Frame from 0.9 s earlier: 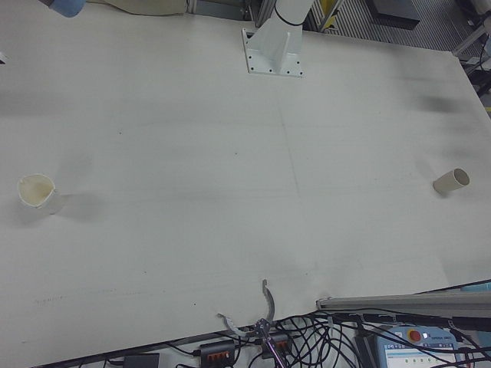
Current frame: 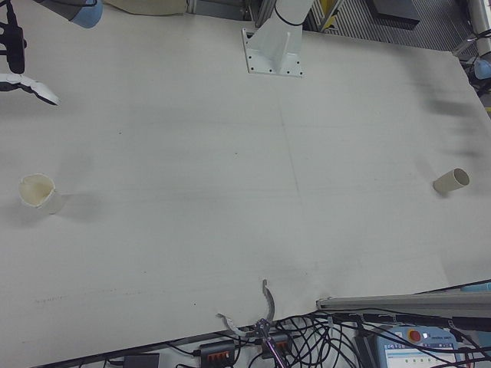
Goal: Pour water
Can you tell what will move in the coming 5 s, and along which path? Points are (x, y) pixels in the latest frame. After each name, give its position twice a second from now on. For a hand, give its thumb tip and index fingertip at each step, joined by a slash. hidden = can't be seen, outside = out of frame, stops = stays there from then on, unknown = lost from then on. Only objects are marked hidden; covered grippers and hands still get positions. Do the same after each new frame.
smooth beige paper cup: (451, 181) (451, 181) (451, 181) (451, 181) (451, 181) (451, 181) (451, 181) (453, 183) (455, 182) (458, 181) (462, 176)
left robot hand: (58, 103)/(0, 188) (67, 131)/(0, 215) (71, 141)/(0, 225) (72, 141)/(0, 226) (73, 142)/(0, 226) (72, 141)/(0, 225) (72, 140)/(0, 224) (71, 139)/(0, 223) (71, 138)/(0, 222) stops
right robot hand: outside (460, 152)/(489, 195) (458, 153)/(487, 200) (455, 156)/(482, 207) (452, 159)/(476, 215) (448, 159)/(471, 215) (444, 160)/(467, 214) (439, 169)/(459, 205) (439, 174)/(460, 198) (441, 175)/(463, 194) (444, 172)/(466, 187)

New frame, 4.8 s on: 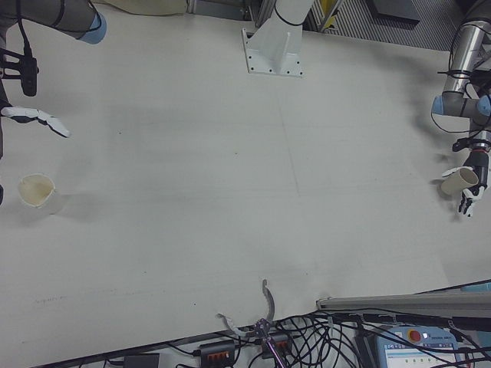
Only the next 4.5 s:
crumpled white paper cup: (41, 193) (41, 193) (41, 193) (41, 193) (41, 193) (42, 193) (46, 192) (65, 193) (121, 185) (157, 179)
smooth beige paper cup: (460, 181) (465, 171) (470, 162) (473, 156) (474, 155) (475, 153) (476, 151) (476, 150) (446, 154) (427, 156)
left robot hand: (69, 136)/(0, 220) outside outside outside (31, 168)/(3, 224) (41, 171)/(25, 221) (51, 175)/(47, 219) (66, 182)/(72, 216) (121, 173)/(140, 206) (156, 168)/(183, 200)
right robot hand: (442, 176)/(464, 192) (447, 168)/(469, 183) (453, 160)/(473, 174) (456, 154)/(476, 168) (457, 152)/(477, 166) (458, 151)/(478, 164) (459, 149)/(479, 162) (460, 149)/(479, 162) (429, 151)/(447, 165) (409, 152)/(426, 168)

